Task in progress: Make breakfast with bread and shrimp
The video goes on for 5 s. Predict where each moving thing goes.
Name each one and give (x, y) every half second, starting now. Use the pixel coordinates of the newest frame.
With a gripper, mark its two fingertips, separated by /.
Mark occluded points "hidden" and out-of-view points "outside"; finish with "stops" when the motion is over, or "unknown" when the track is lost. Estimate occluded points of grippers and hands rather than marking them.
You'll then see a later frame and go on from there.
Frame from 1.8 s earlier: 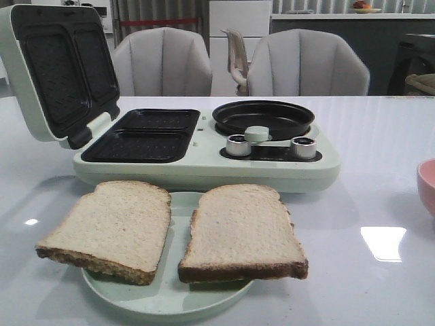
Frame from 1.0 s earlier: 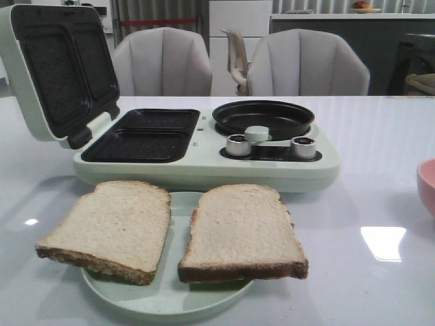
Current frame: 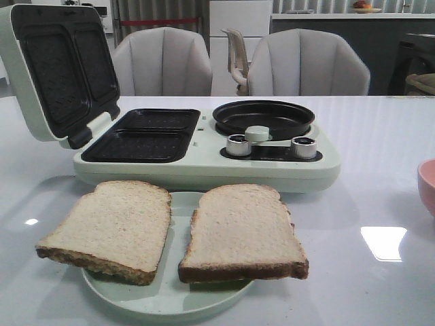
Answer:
bread slice: (109, 230) (109, 230) (109, 230) (109, 230) (109, 230) (111, 226) (119, 182) (133, 146) (154, 117) (173, 89) (170, 101)
robot's left gripper: outside outside outside (28, 171)/(22, 252) (80, 208)/(72, 276) (96, 225)/(89, 268) (91, 203)/(90, 222) (90, 67)/(93, 85) (135, 13)/(138, 26) (147, 57)/(150, 67) (152, 66)/(155, 81)

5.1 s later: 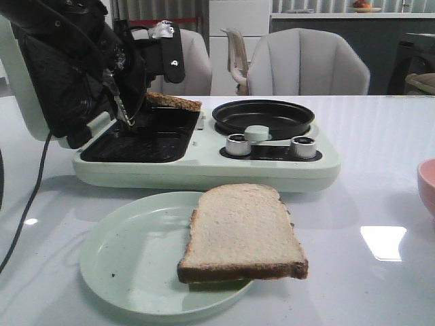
bread slice: (170, 103) (167, 113) stops
bread slice: (242, 232) (242, 232) (242, 232) (242, 232) (242, 232) (242, 232) (235, 238) (202, 176) (168, 114) (146, 120) (144, 132)
robot's left gripper: (151, 65)/(155, 84) (122, 71)/(128, 103) outside/(88, 29) outside outside stops
robot's right gripper: outside outside outside outside outside (270, 226)/(314, 245) (245, 235)/(271, 246) (234, 170)/(254, 182) (176, 83)/(194, 95) (149, 105)/(165, 116) (154, 110)/(178, 122)

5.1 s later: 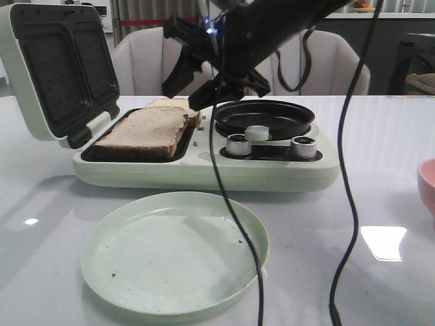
mint green sandwich maker lid: (61, 73) (61, 73) (61, 73) (61, 73) (61, 73) (61, 73) (62, 72) (128, 93) (141, 116) stops
robot's left gripper: outside outside outside outside outside outside (1, 36)/(7, 30) (69, 23)/(75, 18) (82, 12)/(90, 7) outside outside
robot's right gripper: (163, 96)/(187, 108) (290, 22)/(321, 21) outside outside outside outside outside outside outside outside outside

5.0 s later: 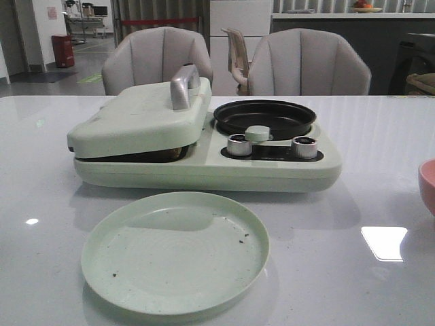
pink bowl: (430, 187) (430, 187) (430, 187) (427, 186) (388, 126) (340, 52) (295, 21) (287, 17) (316, 32) (386, 77) (427, 157)
shrimp: hidden hidden hidden hidden hidden (313, 42) (289, 47) (273, 90) (268, 122) (270, 125) (271, 126)

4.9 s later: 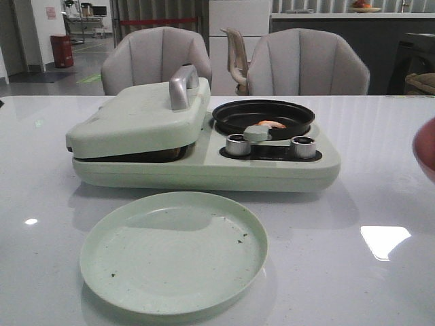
pink bowl: (428, 148) (422, 187) (419, 189) stops

